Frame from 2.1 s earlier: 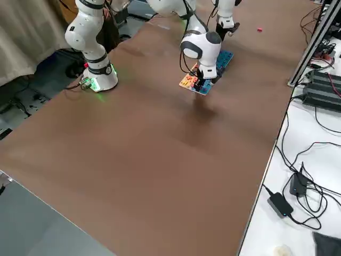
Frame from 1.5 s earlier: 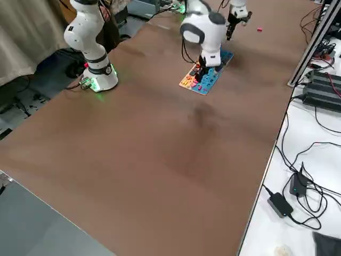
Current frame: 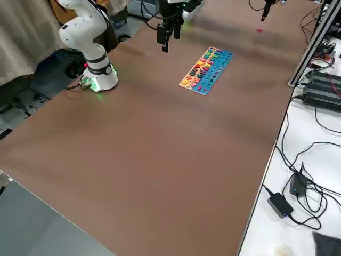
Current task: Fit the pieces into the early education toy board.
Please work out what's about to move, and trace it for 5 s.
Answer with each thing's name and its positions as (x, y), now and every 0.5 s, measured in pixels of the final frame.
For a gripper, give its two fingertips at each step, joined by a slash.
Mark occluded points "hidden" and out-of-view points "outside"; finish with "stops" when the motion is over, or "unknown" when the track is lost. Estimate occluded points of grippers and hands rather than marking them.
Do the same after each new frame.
small pink puzzle piece: (259, 30) (259, 30) (259, 30) (259, 30) (259, 30) (259, 29) (259, 29) (254, 30) (246, 32) (237, 35) (226, 39)
right gripper: (262, 21)/(264, 17) (261, 27)/(263, 23) (259, 31)/(261, 28) (259, 31)/(261, 29) (259, 31)/(260, 29) (259, 31)/(260, 29) (259, 30)/(260, 28) (253, 32)/(254, 30) (245, 34)/(247, 31) (236, 37)/(237, 34) (225, 41)/(226, 38)

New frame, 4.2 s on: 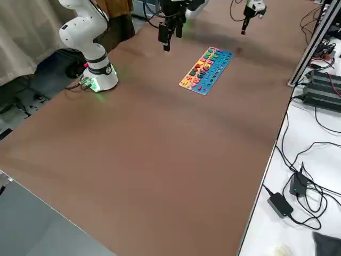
small pink puzzle piece: (244, 33) (232, 37) (221, 41) (213, 44) (212, 45) (212, 46) stops
right gripper: (242, 35)/(244, 32) (232, 39)/(233, 36) (221, 43)/(222, 40) (212, 46)/(213, 43) (212, 47)/(213, 45) (212, 48)/(213, 46) stops

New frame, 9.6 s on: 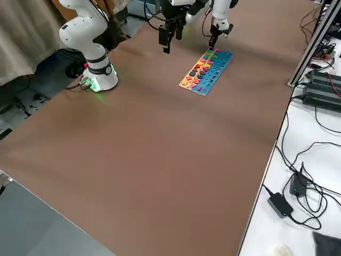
right gripper: (211, 50)/(212, 48) (211, 50)/(212, 48) (211, 50)/(212, 48) (211, 50)/(212, 48) (210, 50)/(213, 47) (210, 50)/(212, 47) (210, 50)/(212, 46) (212, 47)/(215, 43) (214, 44)/(217, 40) outside outside

